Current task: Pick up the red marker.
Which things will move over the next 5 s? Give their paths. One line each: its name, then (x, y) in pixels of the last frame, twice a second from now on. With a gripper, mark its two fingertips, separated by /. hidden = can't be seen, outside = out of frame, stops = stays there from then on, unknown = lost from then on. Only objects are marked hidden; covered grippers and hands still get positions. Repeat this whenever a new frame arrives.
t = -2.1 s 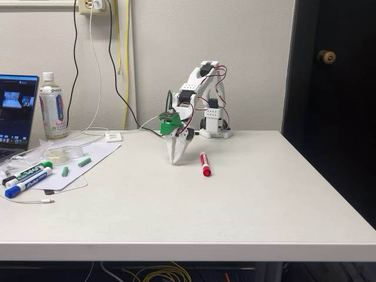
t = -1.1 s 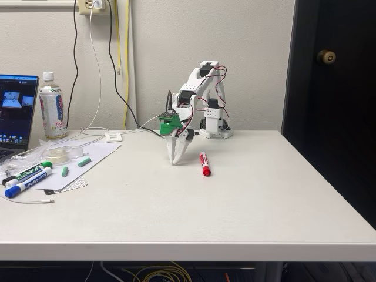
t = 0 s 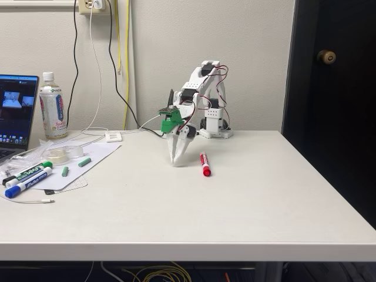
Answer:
white robot gripper: (172, 164)/(175, 163) (171, 157)/(174, 156) (170, 153)/(173, 153) (184, 154)/(187, 154) (193, 149)/(196, 148) (197, 145)/(202, 144) (200, 149)/(208, 150) (199, 154)/(210, 155) (198, 160)/(212, 161) (198, 165)/(211, 166) (197, 167)/(210, 167)

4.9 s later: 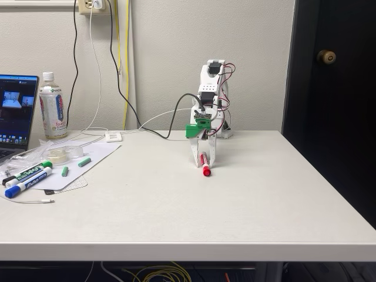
red marker: (204, 164) (201, 164) (201, 164) (201, 164) (201, 155) (211, 122) (221, 89) (224, 72) (222, 66) (222, 67) (222, 69)
white robot gripper: (197, 167)/(211, 167) (197, 167)/(207, 167) (197, 167)/(206, 167) (197, 167)/(206, 167) (199, 153)/(207, 156) (208, 123)/(215, 121) (218, 93)/(223, 87) (222, 76)/(225, 68) (221, 70)/(221, 62) (221, 71)/(221, 63) (222, 73)/(220, 66)

